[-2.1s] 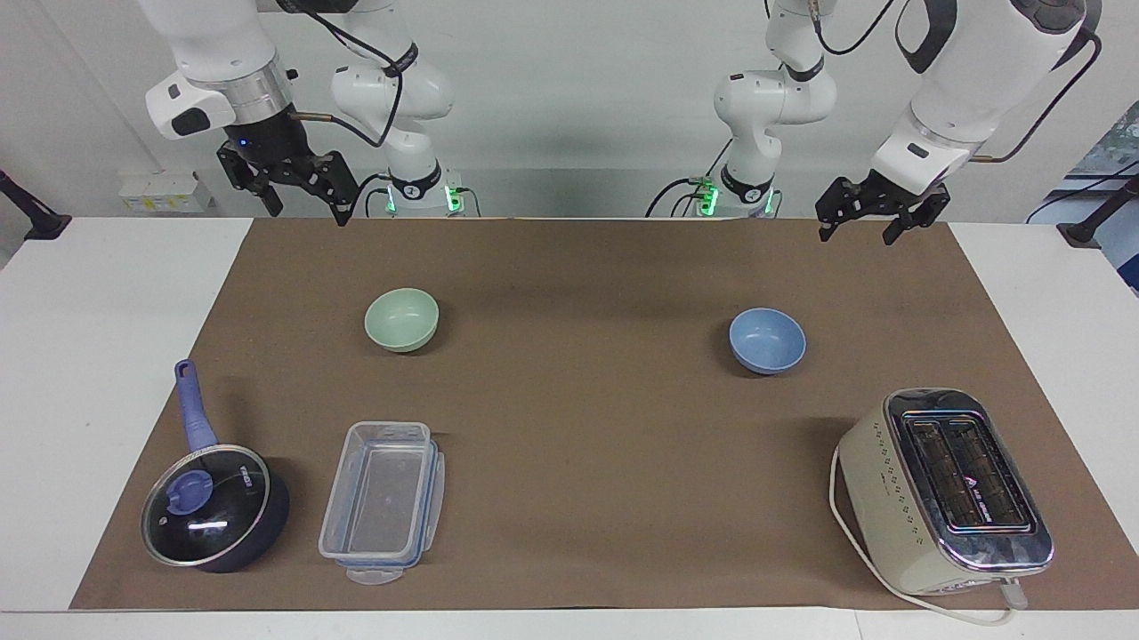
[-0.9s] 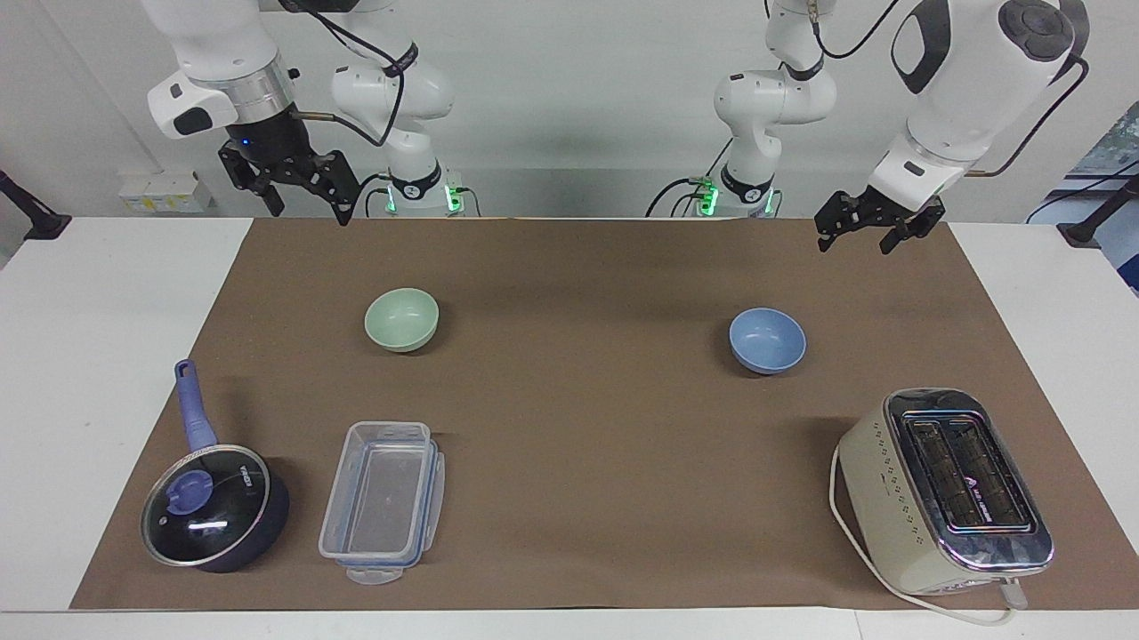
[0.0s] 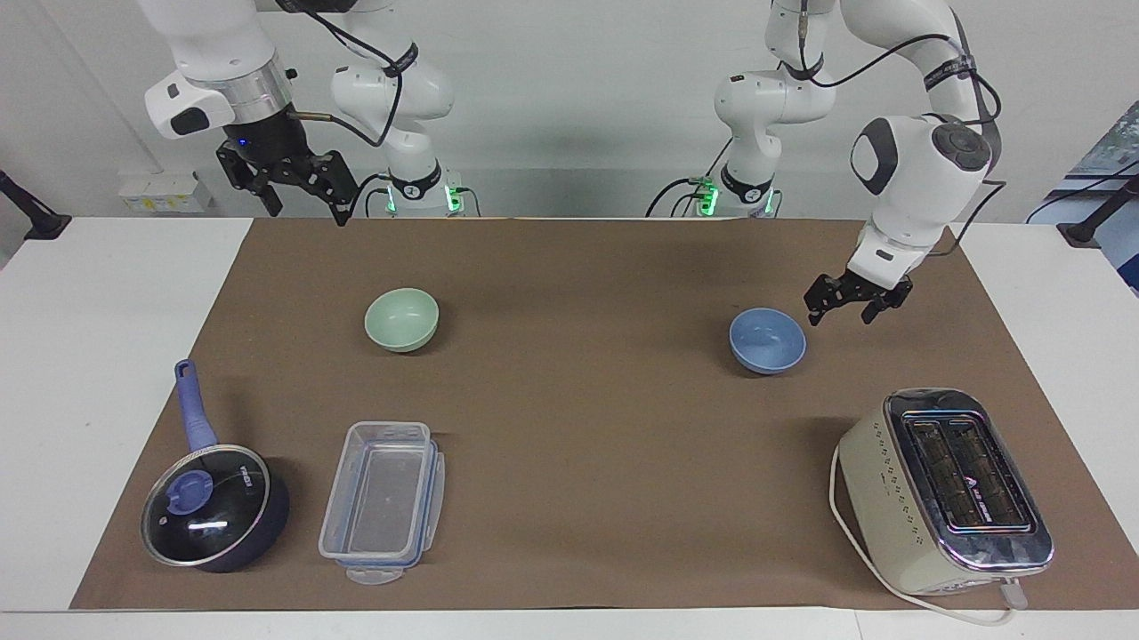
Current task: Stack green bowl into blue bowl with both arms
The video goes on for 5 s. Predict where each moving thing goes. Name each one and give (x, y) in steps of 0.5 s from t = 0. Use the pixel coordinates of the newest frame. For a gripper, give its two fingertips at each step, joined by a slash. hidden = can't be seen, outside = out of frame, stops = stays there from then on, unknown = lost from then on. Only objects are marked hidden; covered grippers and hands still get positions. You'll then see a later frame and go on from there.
blue bowl: (767, 340) (767, 340) (767, 340) (771, 339) (770, 319) (679, 299) (632, 304) (602, 313) stops
robot's left gripper: (817, 322)/(866, 320) (799, 346)/(845, 343) (789, 351)/(820, 350) (810, 347)/(812, 347) (800, 321)/(803, 321) (714, 309)/(716, 309) (642, 314)/(644, 314) (623, 318)/(656, 321) (690, 337)/(735, 334) (786, 331)/(836, 329) (845, 286)/(904, 284)
robot's right gripper: (279, 211)/(341, 220) (279, 211)/(341, 220) (279, 211)/(341, 220) (279, 211)/(341, 220) (278, 211)/(341, 220) (278, 211)/(341, 220) (273, 211)/(335, 221) (273, 211)/(335, 221) (275, 213)/(336, 223) (280, 245)/(338, 251) (304, 289)/(358, 294)

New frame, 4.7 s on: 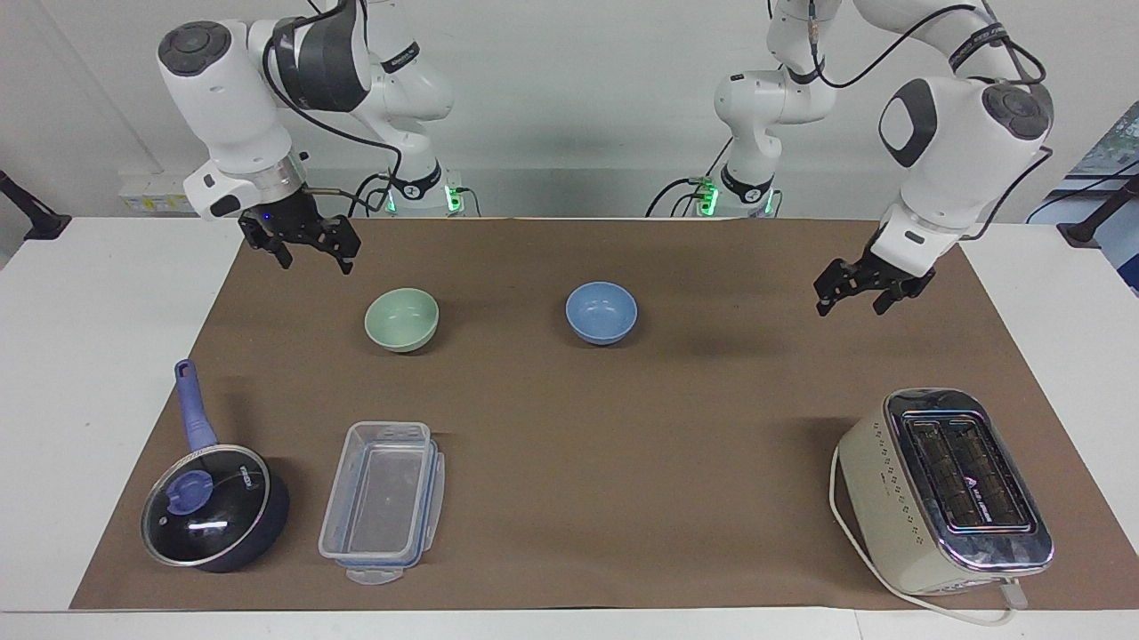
green bowl: (402, 320) (402, 320) (402, 320) (402, 320) (416, 315) (469, 299) (562, 280) (600, 288) (608, 297) (603, 305) (602, 306)
robot's left gripper: (823, 313)/(875, 311) (849, 281)/(908, 280) stops
robot's right gripper: (289, 263)/(345, 269) (321, 307)/(371, 310) (338, 315)/(385, 314) (354, 327)/(387, 326) (376, 324)/(379, 324) (440, 306)/(443, 305) (536, 286)/(539, 286) (568, 296)/(571, 295) (573, 303)/(575, 303) (569, 304)/(576, 303) (550, 302)/(591, 298)

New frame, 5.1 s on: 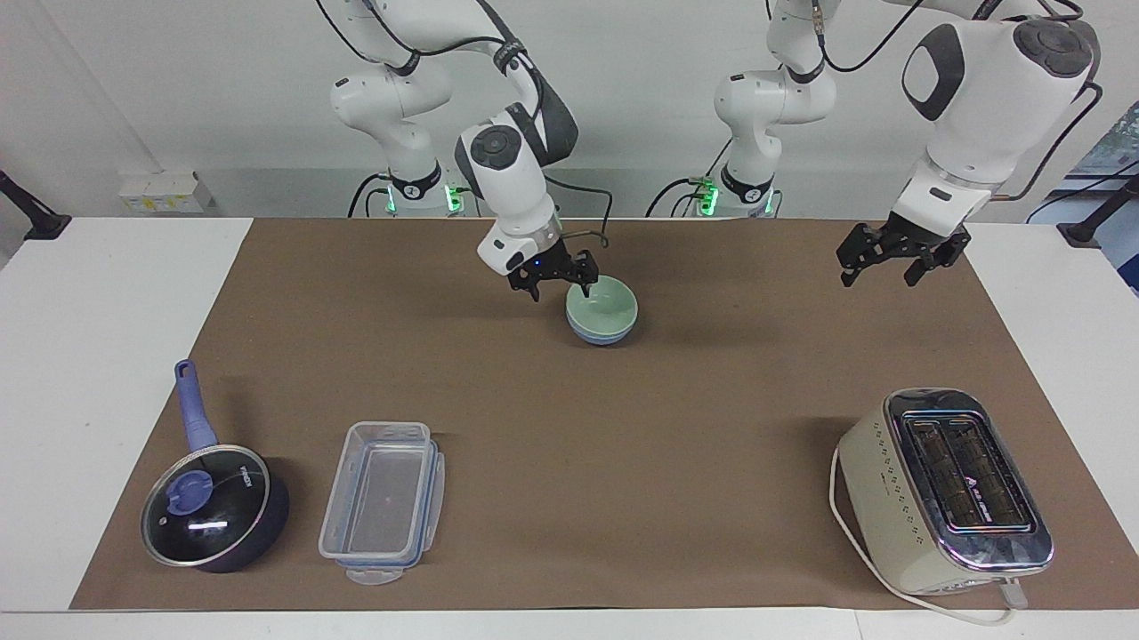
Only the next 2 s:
robot's right gripper: (538, 299)/(585, 295) (434, 292)/(486, 291) (328, 256)/(388, 260) (285, 234)/(349, 242) (287, 234)/(350, 241)

